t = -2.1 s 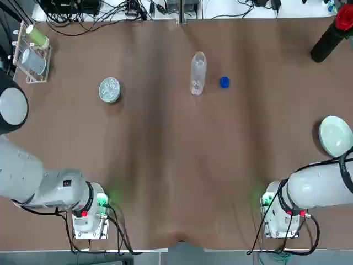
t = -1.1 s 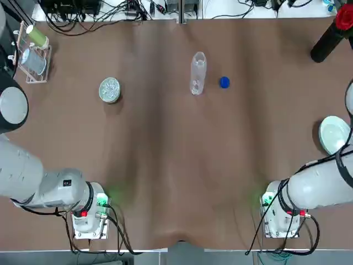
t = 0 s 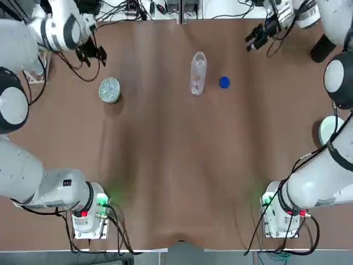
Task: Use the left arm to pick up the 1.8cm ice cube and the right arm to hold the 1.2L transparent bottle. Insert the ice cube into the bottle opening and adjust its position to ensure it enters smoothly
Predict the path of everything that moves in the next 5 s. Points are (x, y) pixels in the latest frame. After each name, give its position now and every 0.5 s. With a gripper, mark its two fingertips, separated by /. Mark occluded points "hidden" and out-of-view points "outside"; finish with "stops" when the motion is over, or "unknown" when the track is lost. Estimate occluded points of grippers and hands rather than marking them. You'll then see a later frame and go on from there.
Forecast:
left gripper: (89, 67)/(105, 66) (96, 75)/(111, 74) (101, 78)/(115, 78) (103, 81)/(117, 82) (104, 84)/(118, 84) (105, 85)/(118, 86) (105, 86)/(118, 87) (106, 87)/(118, 88) (108, 87)/(116, 88) (109, 87)/(115, 88) (108, 84)/(114, 85)
right gripper: (246, 40)/(248, 50) (226, 52)/(229, 67) (214, 58)/(217, 75) (211, 65)/(213, 82) (208, 69)/(211, 86) (206, 69)/(208, 87) (204, 69)/(205, 87) (202, 69)/(202, 87) (200, 71)/(200, 87) stops

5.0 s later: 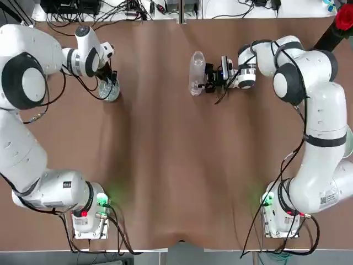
clear ice cube: (111, 84) (109, 82) (106, 79) (110, 66) (116, 54) (132, 47) (153, 46) (170, 47) (187, 48) (197, 51) (198, 52)
left gripper: (108, 84)/(114, 85) (105, 81)/(112, 82) (103, 78)/(110, 79) (107, 66)/(114, 67) (113, 54)/(120, 55) (128, 46)/(136, 47) (150, 45)/(157, 46) (166, 46)/(174, 47) (183, 47)/(191, 47) (193, 50)/(200, 50) (195, 52)/(202, 52)

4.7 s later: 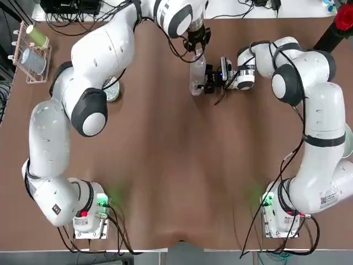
clear ice cube: (199, 52) (198, 52) (198, 54) (198, 66) (197, 86) stops
left gripper: (195, 52)/(202, 52) (195, 52)/(202, 52) (194, 54)/(202, 54) (193, 56)/(203, 55) (188, 54)/(204, 50) (172, 43)/(190, 39) (144, 28)/(163, 25) (103, 23)/(123, 20) outside outside outside
right gripper: (199, 72)/(197, 87) (199, 72)/(197, 87) (199, 72)/(197, 87) (199, 72)/(197, 87) (200, 70)/(198, 86) (203, 68)/(202, 85) (208, 68)/(209, 85) (221, 63)/(225, 78) (238, 50)/(241, 62) (256, 36)/(257, 45) (271, 24)/(272, 28)

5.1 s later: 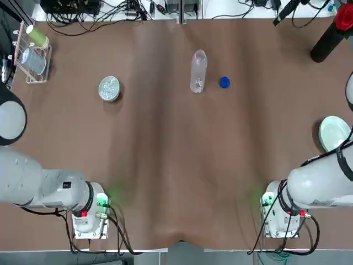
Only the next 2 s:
right gripper: (274, 22)/(275, 25) (295, 8)/(297, 12) outside outside outside

